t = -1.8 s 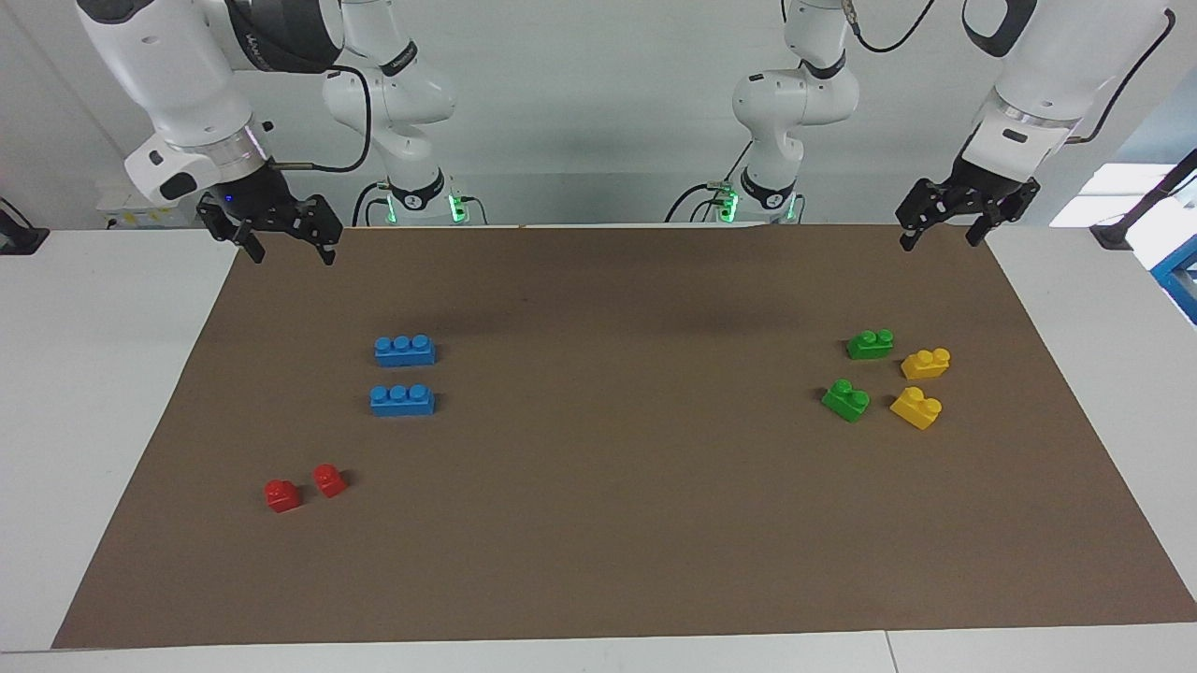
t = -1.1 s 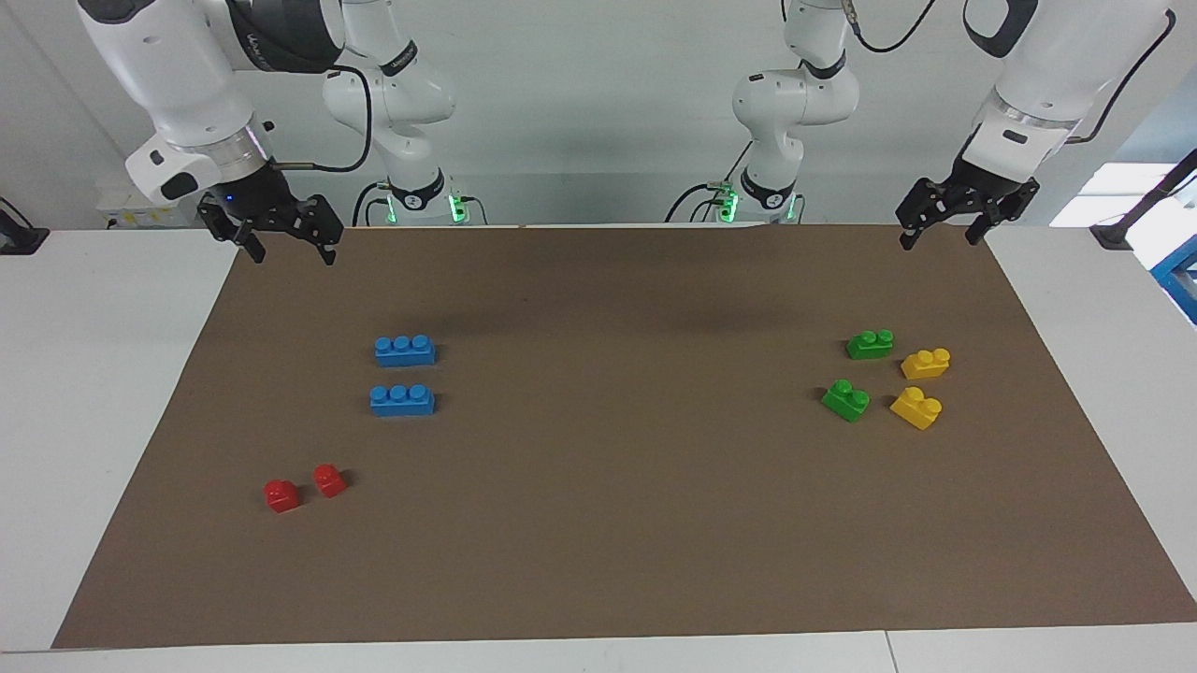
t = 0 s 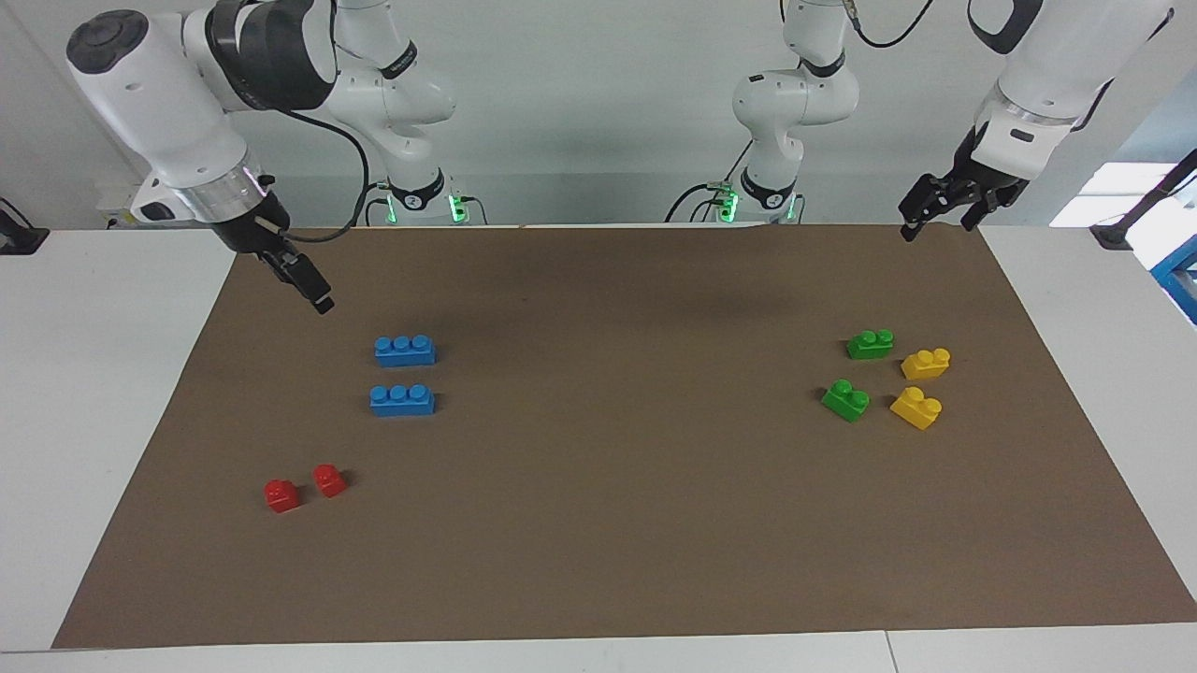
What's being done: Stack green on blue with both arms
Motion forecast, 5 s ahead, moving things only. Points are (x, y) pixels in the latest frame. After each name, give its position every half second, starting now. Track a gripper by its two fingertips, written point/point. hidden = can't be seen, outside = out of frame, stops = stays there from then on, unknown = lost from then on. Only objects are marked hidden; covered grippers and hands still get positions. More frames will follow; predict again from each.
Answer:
long blue brick: (402, 400) (402, 400) (402, 400) (402, 400) (402, 400) (402, 400) (402, 400) (402, 400) (406, 399) (435, 382) (509, 353)
green brick: (845, 398) (845, 398) (845, 398) (845, 398) (845, 398) (846, 398) (851, 398) (862, 388) (842, 358) (830, 321) (818, 291)
robot's left gripper: (911, 236)/(966, 226) (889, 286)/(922, 260) (863, 349)/(886, 316) (856, 396)/(873, 361) (855, 422)/(868, 387) (852, 423)/(861, 399) (856, 420)/(861, 407) (872, 409)/(877, 395) (870, 368)/(874, 352) (851, 342)/(849, 324) (844, 312)/(840, 294)
robot's right gripper: (291, 279)/(327, 310) (340, 298)/(342, 344) (360, 326)/(352, 378) (372, 349)/(361, 400) (381, 363)/(373, 413) (386, 375)/(378, 423) (389, 380)/(380, 427) (392, 384)/(385, 425) (396, 397)/(395, 414) (404, 386)/(401, 403) (506, 345)/(506, 363)

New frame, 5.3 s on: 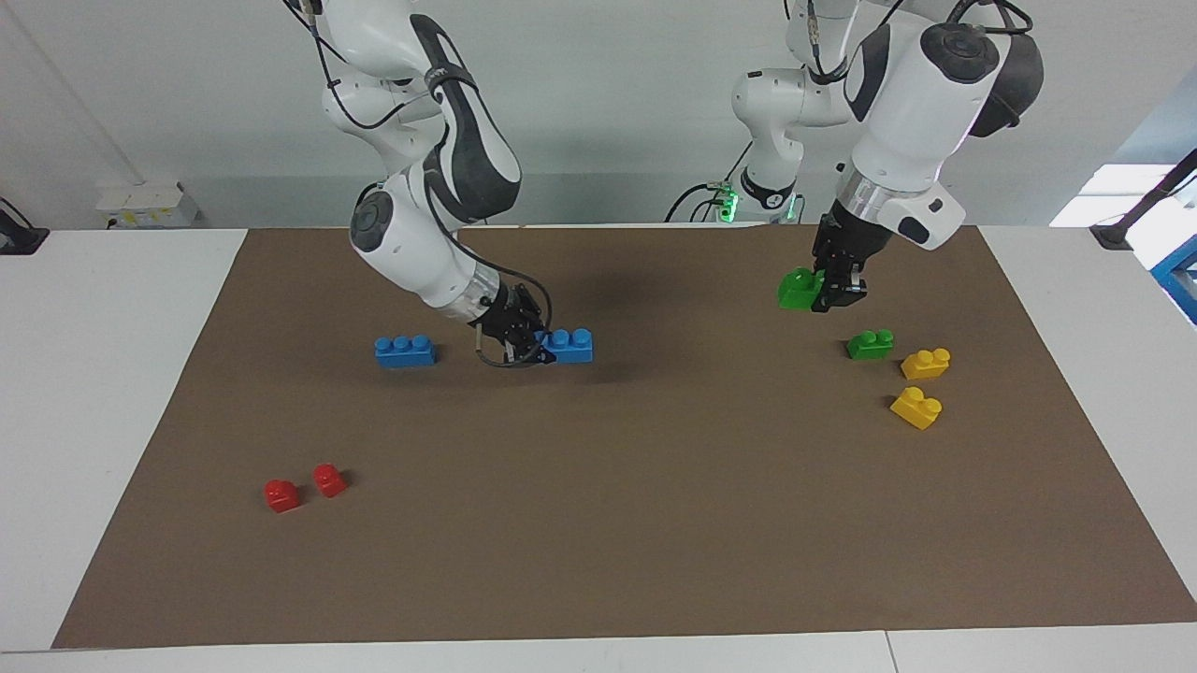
long blue brick: (563, 346) (599, 353) (618, 358) stops
green brick: (800, 290) (726, 290) (666, 300) (640, 320) (635, 339) (633, 351) stops
robot's left gripper: (818, 309)/(813, 291) (755, 302)/(751, 285) (678, 319)/(675, 303) (657, 339)/(655, 324) (655, 359)/(652, 343) (653, 372)/(650, 357) (643, 365)/(641, 350) (643, 369)/(640, 354) (645, 374)/(642, 344) (673, 374)/(674, 333) (735, 372)/(748, 332)
robot's right gripper: (554, 342)/(554, 360) (586, 351)/(585, 367) (607, 356)/(607, 372) (608, 361)/(609, 376) (610, 362)/(610, 377) (610, 362)/(611, 377) (610, 362)/(611, 377) (611, 362)/(611, 377) (611, 362)/(611, 377) (608, 357)/(609, 385) (589, 352)/(589, 395)

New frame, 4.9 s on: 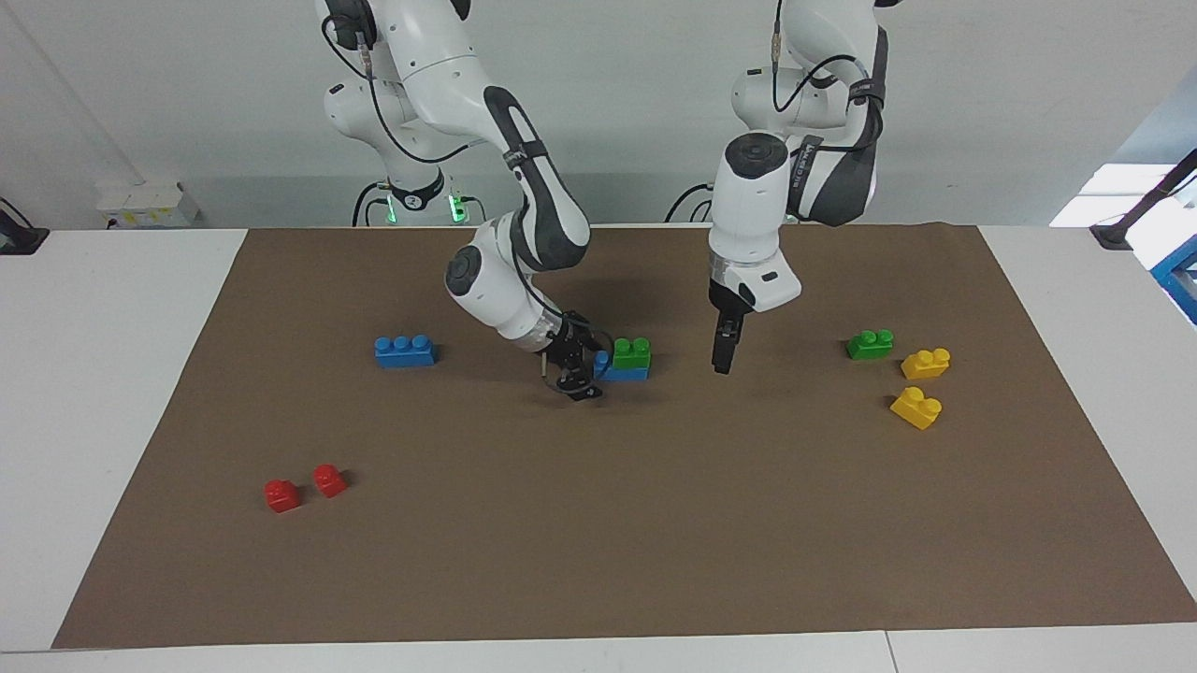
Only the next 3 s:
robot's left gripper: (723, 372)/(732, 332) (807, 372)/(830, 335) (887, 327)/(931, 302) (916, 285)/(970, 270) (908, 264)/(965, 251) (904, 242)/(962, 229) (902, 239)/(960, 226)
robot's right gripper: (598, 352)/(598, 394) (513, 349)/(515, 395) (380, 332)/(404, 368) (303, 283)/(357, 298) (266, 237)/(333, 237) (252, 238)/(319, 239) (247, 239)/(315, 241)

